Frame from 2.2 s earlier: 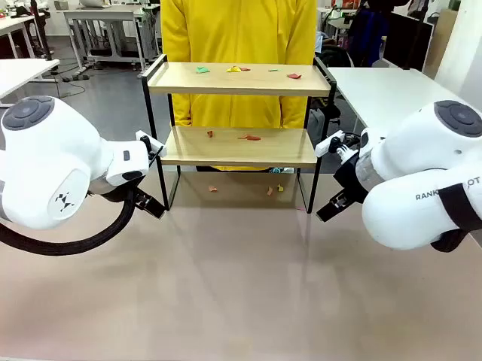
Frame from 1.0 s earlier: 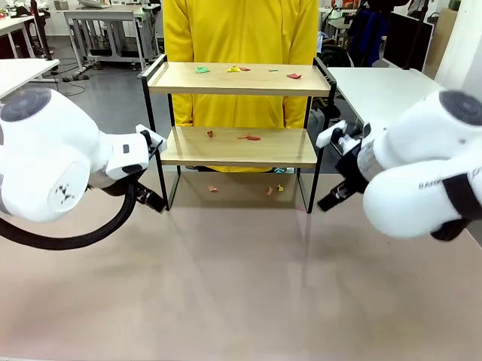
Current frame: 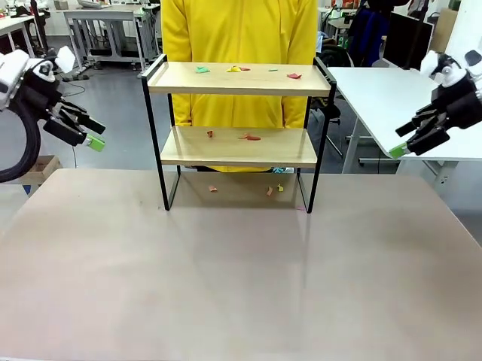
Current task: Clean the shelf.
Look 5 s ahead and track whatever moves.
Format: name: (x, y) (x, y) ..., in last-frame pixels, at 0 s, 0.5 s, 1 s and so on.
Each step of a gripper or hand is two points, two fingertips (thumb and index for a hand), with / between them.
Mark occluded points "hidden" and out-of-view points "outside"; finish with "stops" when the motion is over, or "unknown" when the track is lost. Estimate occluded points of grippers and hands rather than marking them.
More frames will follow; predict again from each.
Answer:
teal microfiber duster: (280, 167) (280, 167) (280, 167) (280, 167) (280, 167) (280, 167) (280, 167) (280, 167) (315, 130) (343, 99) (353, 85)
hand on the right: outside outside outside outside outside outside outside outside outside (342, 89)/(351, 103) (352, 79)/(362, 93)
robot's left gripper: (104, 148)/(106, 131) (103, 151)/(107, 133) (108, 139)/(113, 128) (98, 140)/(112, 127) (97, 149)/(112, 133) (91, 148)/(106, 131) (83, 139)/(100, 123) (80, 132)/(99, 120) stops
robot's right gripper: (397, 136)/(391, 154) (395, 137)/(389, 156) (392, 129)/(386, 145) (394, 134)/(399, 148) (402, 135)/(408, 148) (401, 134)/(406, 147) (399, 127)/(406, 139) stops

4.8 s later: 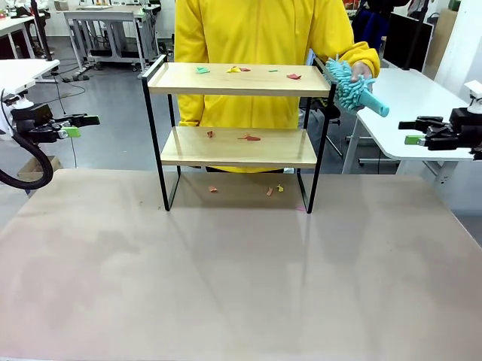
teal microfiber duster: (354, 87) (352, 83) (351, 82) (346, 83) stops
hand on the right: (353, 80)/(363, 94) (351, 78)/(362, 92) (350, 77)/(361, 92) (344, 80)/(355, 93) (343, 77)/(355, 91) (341, 77)/(353, 92) (341, 77)/(353, 92) stops
robot's right gripper: (399, 127)/(406, 138) (399, 127)/(406, 138) (399, 127)/(406, 138) (406, 117)/(411, 128) (437, 65)/(426, 66) (405, 67)/(381, 64) (408, 68)/(383, 65) (393, 67)/(364, 67) (381, 85)/(349, 88) (379, 99)/(346, 102) (365, 107)/(357, 107)

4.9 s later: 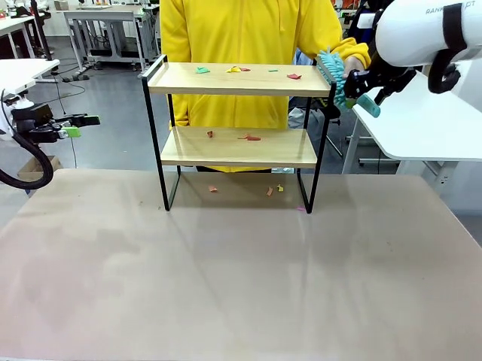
teal microfiber duster: (346, 82) (346, 82) (348, 81) (349, 83) (349, 84) (349, 86) (399, 110) (426, 134) (405, 168) (375, 205) (363, 220)
robot's right gripper: (364, 107)/(358, 107) (368, 107)/(357, 108) (368, 106)/(363, 107) (368, 108)/(363, 109) (368, 109)/(363, 109) (368, 109)/(363, 109) (422, 119)/(417, 120) outside outside (435, 187)/(437, 190) (431, 191)/(434, 193)

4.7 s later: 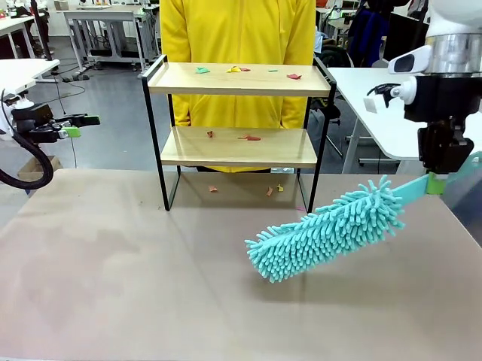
teal microfiber duster: (363, 220) (363, 220) (363, 220) (363, 220) (363, 220) (363, 220) (363, 220) (363, 219) (352, 205) (284, 131) (167, 35)
hand on the left: outside outside (252, 64)/(258, 65) (271, 52)/(280, 52) (276, 57)/(286, 60) (276, 58)/(285, 63) (273, 54)/(282, 57) (274, 63)/(283, 67) (275, 62)/(284, 66) (275, 58)/(285, 60) (274, 59)/(284, 61)
robot's right gripper: (430, 191)/(433, 194) (431, 190)/(434, 193) (431, 190)/(434, 193) (431, 190)/(434, 193) (431, 190)/(434, 193) (431, 190)/(434, 193) (431, 190)/(434, 193) (431, 190)/(434, 193) (428, 183)/(431, 186) (362, 118)/(362, 119) (219, 57)/(212, 55)

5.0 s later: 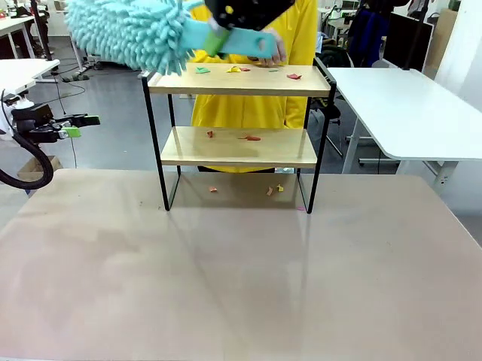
teal microfiber duster: (167, 35) (166, 36) (166, 36) (170, 32) (167, 46) (167, 53) (172, 61) (197, 64) (257, 69) (305, 80) (319, 76)
green paper scrap: (203, 70) (203, 70) (203, 70) (203, 70) (203, 70) (203, 70) (204, 70) (222, 70) (249, 71) hidden (344, 204)
yellow paper scrap: (234, 69) (234, 69) (234, 69) (234, 69) (234, 69) (234, 69) (234, 69) (240, 69) (249, 68) hidden (345, 186)
small red paper scrap: (245, 69) (245, 69) (245, 69) (245, 69) (245, 69) (245, 69) (245, 69) (249, 69) (256, 68) hidden hidden
thin green paper scrap: (273, 71) (273, 71) (273, 71) (273, 71) (273, 71) (273, 71) (273, 71) (273, 71) (273, 71) hidden (307, 184)
wide red paper scrap: (294, 76) (294, 76) (294, 76) (294, 76) (294, 76) (294, 76) (294, 76) (294, 76) (294, 76) hidden (386, 232)
robot's right gripper: (219, 57)/(212, 55) (204, 64)/(197, 63) (201, 56)/(193, 54) (184, 41)/(176, 39) (154, 57)/(147, 56) (156, 74)/(150, 73) (156, 75)/(149, 74) (194, 80)/(187, 79) (261, 87)/(254, 87) (338, 112)/(331, 111) (332, 116)/(326, 116)

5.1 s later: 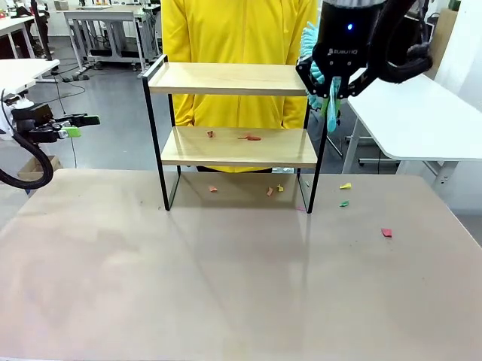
teal microfiber duster: (322, 75) (310, 52) (293, 87) (281, 161) (298, 225) (299, 239) stops
robot's right gripper: (332, 114)/(325, 114) (341, 72)/(333, 72) (325, 99)/(319, 100) (345, 167)/(343, 170) (358, 232)/(357, 236) (359, 247)/(359, 251) stops

